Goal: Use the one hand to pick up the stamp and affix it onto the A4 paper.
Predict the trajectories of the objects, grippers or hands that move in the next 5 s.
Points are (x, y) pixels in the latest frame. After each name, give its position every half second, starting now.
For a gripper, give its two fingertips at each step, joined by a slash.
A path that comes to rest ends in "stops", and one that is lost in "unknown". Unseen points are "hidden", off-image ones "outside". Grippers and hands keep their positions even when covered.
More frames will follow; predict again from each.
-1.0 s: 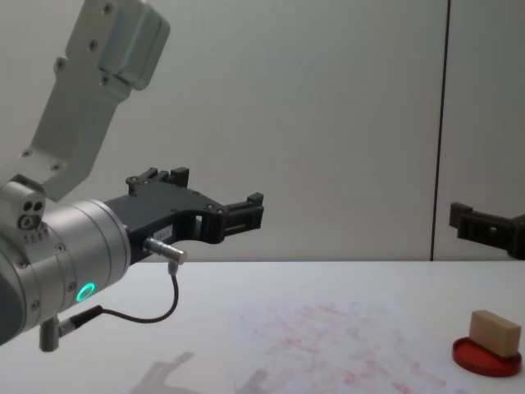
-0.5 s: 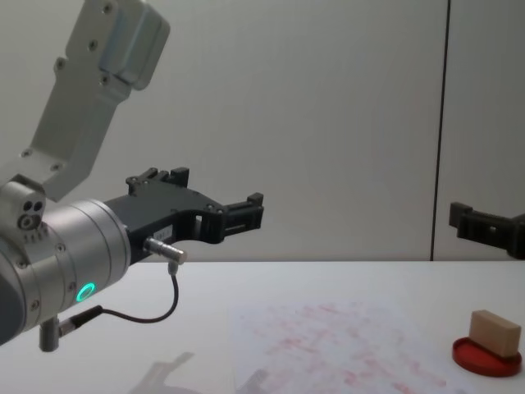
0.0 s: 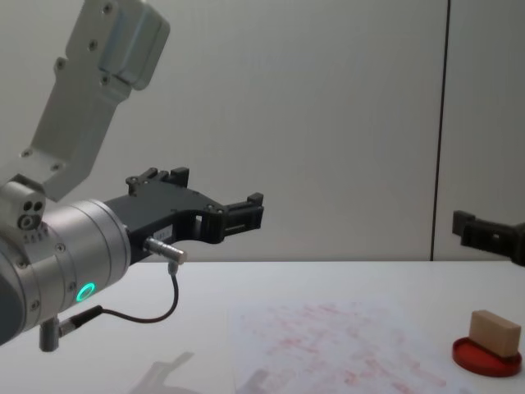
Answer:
wooden block stamp: (495, 334) (495, 334) (495, 334) (495, 334) (495, 334) (494, 333) (468, 325) (425, 313) (392, 337) (387, 384) (389, 392)
right gripper: (459, 222)/(523, 209) (469, 264)/(523, 247) (475, 301)/(523, 281) (474, 326)/(523, 306) (482, 337)/(523, 323) (492, 338)/(520, 331) (471, 331)/(495, 326) (431, 320)/(456, 314) (400, 345)/(426, 337) (395, 386)/(422, 384) (397, 392)/(424, 392)

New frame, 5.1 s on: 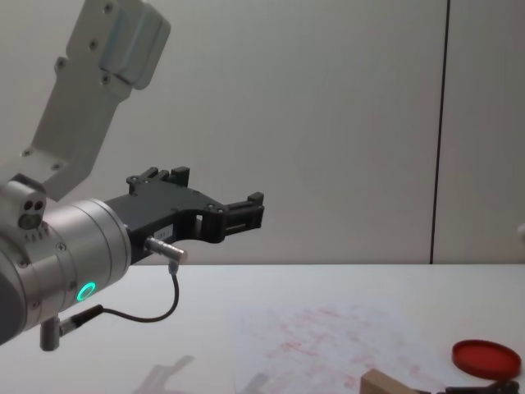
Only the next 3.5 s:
wooden block stamp: (390, 392) (405, 354) (459, 300) (488, 293) (502, 300) (484, 311) (477, 331) (476, 332)
right gripper: (398, 392)/(424, 392) (414, 365)/(440, 358) (465, 311)/(492, 305) (493, 303)/(514, 298) (505, 310)/(523, 305) (488, 321)/(511, 316) (472, 332)/(504, 323) (465, 330)/(518, 312)

